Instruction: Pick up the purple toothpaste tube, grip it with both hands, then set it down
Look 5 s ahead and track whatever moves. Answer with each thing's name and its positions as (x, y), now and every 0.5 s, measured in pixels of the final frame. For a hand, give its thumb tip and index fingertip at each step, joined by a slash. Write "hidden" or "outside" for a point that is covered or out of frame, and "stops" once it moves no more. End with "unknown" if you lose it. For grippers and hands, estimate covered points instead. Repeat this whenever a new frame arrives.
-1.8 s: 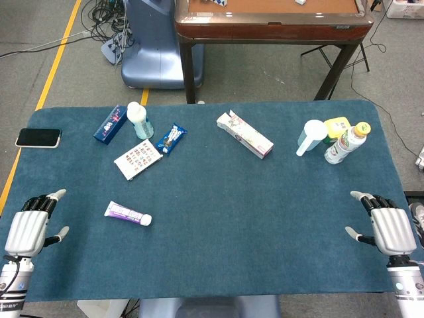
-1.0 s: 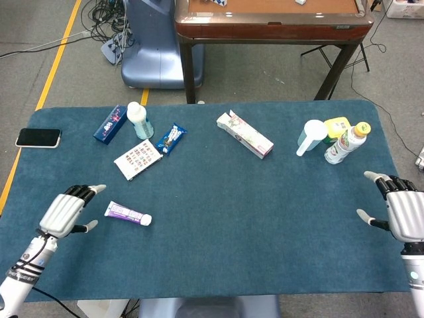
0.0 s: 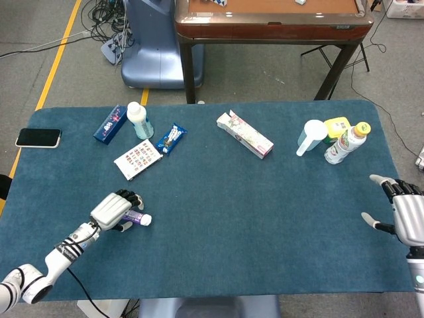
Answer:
purple toothpaste tube: (128, 214) (129, 214) (130, 214) (131, 213) (133, 206) (146, 203) (165, 206) (174, 207) (176, 207) (175, 204) (174, 200)
left robot hand: (131, 223)/(141, 207) (130, 222)/(138, 209) (130, 220)/(136, 209) (131, 217)/(136, 207) (133, 211)/(137, 201) (145, 208)/(149, 197) (165, 210)/(170, 199) (176, 210)/(180, 199) (178, 209)/(182, 199) (177, 207)/(181, 197) (174, 203)/(178, 192)
right robot hand: (362, 213)/(370, 176) (363, 215)/(372, 178) (364, 216)/(373, 179) (361, 216)/(369, 178) (338, 216)/(339, 178) (288, 214)/(277, 183) (243, 209)/(226, 190) (219, 211)/(202, 194) (211, 211)/(195, 195) (212, 211)/(198, 195) (213, 215)/(198, 194)

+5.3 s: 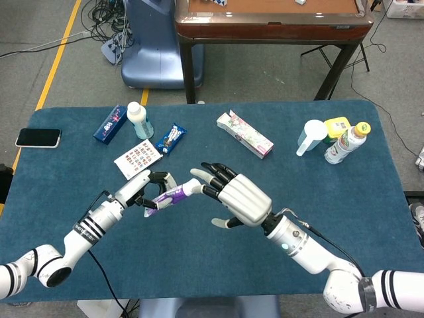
purple toothpaste tube: (172, 197) (171, 200) (176, 202) (180, 202) (181, 201) (181, 200) (179, 200) (176, 202) (170, 208) (160, 213) (156, 212)
left robot hand: (171, 199)/(175, 187) (171, 202)/(175, 190) (176, 204)/(180, 191) (180, 203)/(184, 190) (183, 201)/(185, 189) (182, 200)/(185, 189) (181, 198)/(183, 188) (178, 201)/(180, 191) (170, 211)/(174, 200) (160, 216)/(164, 206) (149, 214)/(155, 204)
right robot hand: (213, 221)/(193, 189) (196, 230)/(175, 179) (184, 225)/(165, 171) (177, 221)/(158, 167) (171, 223)/(152, 168) (169, 223)/(150, 168) (169, 224)/(151, 169) (183, 220)/(165, 165) (212, 209)/(198, 152) (243, 205)/(233, 152) (267, 200)/(262, 149)

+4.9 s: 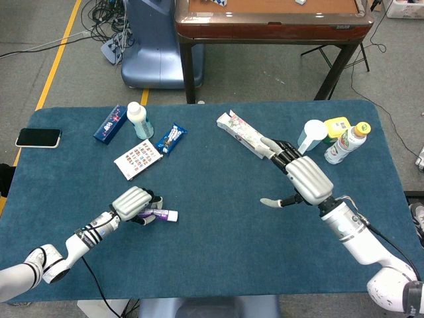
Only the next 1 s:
purple toothpaste tube: (154, 213) (162, 205) (166, 202)
left robot hand: (154, 217)/(160, 208) (128, 202)/(136, 187) (90, 204)/(98, 184)
right robot hand: (261, 200)/(256, 148) (290, 201)/(286, 153) (326, 215)/(329, 169)

